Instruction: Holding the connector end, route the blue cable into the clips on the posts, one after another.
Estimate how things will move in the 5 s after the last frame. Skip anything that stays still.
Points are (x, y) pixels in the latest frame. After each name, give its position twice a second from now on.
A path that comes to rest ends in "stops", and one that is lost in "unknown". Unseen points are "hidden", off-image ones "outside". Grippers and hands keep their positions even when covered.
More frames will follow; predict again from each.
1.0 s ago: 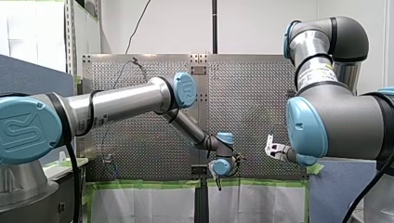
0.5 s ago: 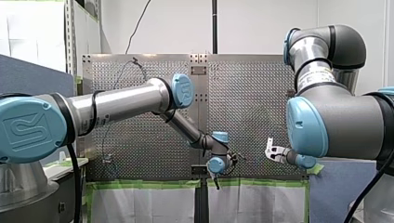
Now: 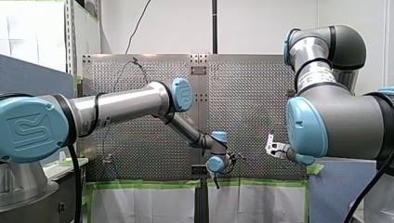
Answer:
robot's left gripper: (233, 158) (229, 155) (227, 154) (228, 154) (230, 150) (227, 155) (235, 158) (243, 164) (244, 160) (243, 162) (241, 161)
robot's right gripper: (272, 148) (273, 146) (273, 146) (274, 154) (273, 154) (273, 154) (272, 155) (273, 158) stops

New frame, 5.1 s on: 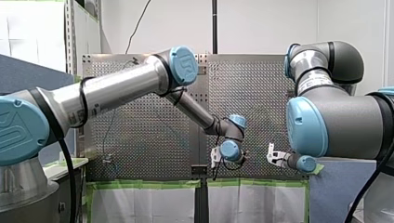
robot's left gripper: (241, 158) (236, 142) (220, 131) (216, 122) (210, 111) (203, 99) (196, 86) (188, 86) (180, 95) (172, 110) (171, 111)
robot's right gripper: (273, 158) (273, 158) (272, 158) (271, 158) (271, 158) (271, 158) (271, 158) (272, 155) (274, 146) (274, 139) (274, 139)

